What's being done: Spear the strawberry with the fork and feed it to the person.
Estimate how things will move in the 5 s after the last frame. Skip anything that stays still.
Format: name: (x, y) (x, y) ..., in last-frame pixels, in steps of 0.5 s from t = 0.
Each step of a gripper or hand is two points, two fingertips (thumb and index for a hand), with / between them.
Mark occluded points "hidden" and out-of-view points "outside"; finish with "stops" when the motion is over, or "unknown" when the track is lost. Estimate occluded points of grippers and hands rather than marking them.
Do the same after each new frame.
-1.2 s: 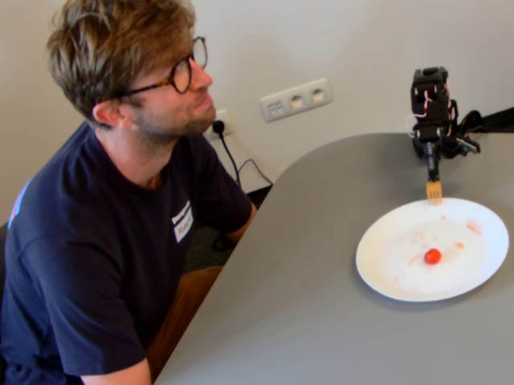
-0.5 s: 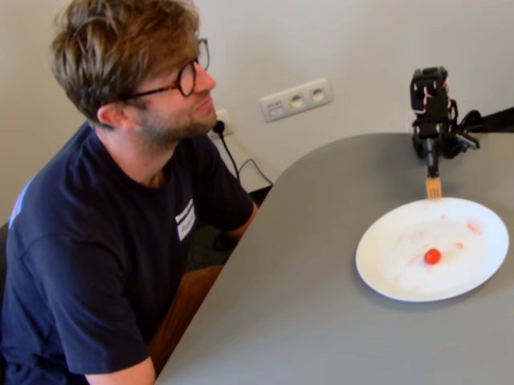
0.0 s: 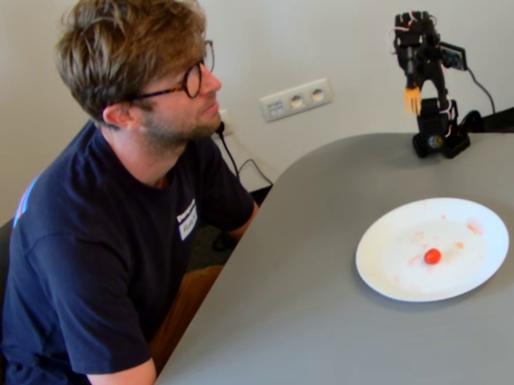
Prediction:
small round red fruit: (433, 257) (433, 257) (433, 257) (440, 244) (415, 193) (355, 93) (322, 55) hidden hidden hidden hidden
small wooden fork: (412, 90) (414, 203) (422, 230) (433, 227) (410, 175) (361, 79) (322, 57) (284, 69) (247, 82) (266, 72) (356, 94)
black robot gripper: (411, 87)/(413, 91) (414, 201)/(416, 198) (422, 230)/(423, 227) (432, 228)/(434, 225) (409, 175)/(412, 174) (357, 78)/(360, 81) (314, 55)/(316, 60) (274, 70)/(276, 74) (234, 84)/(235, 88) (255, 71)/(257, 76) (351, 92)/(352, 97)
operator's hand: outside outside outside outside outside outside outside outside (504, 63)/(482, 46) (512, 53)/(500, 34) outside

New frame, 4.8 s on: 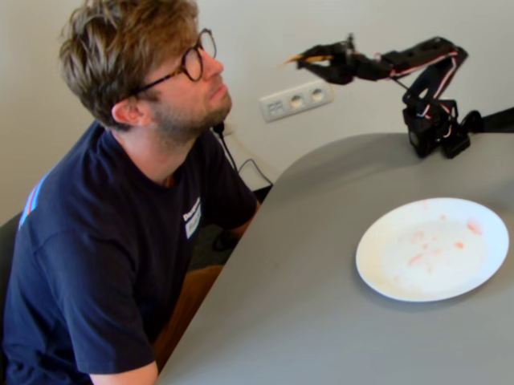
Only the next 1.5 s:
small wooden fork: (304, 60) (434, 146) (432, 163) (430, 180)
black robot gripper: (296, 59)/(297, 64) (434, 142)/(435, 145) (432, 160)/(433, 160) (430, 178)/(430, 176)

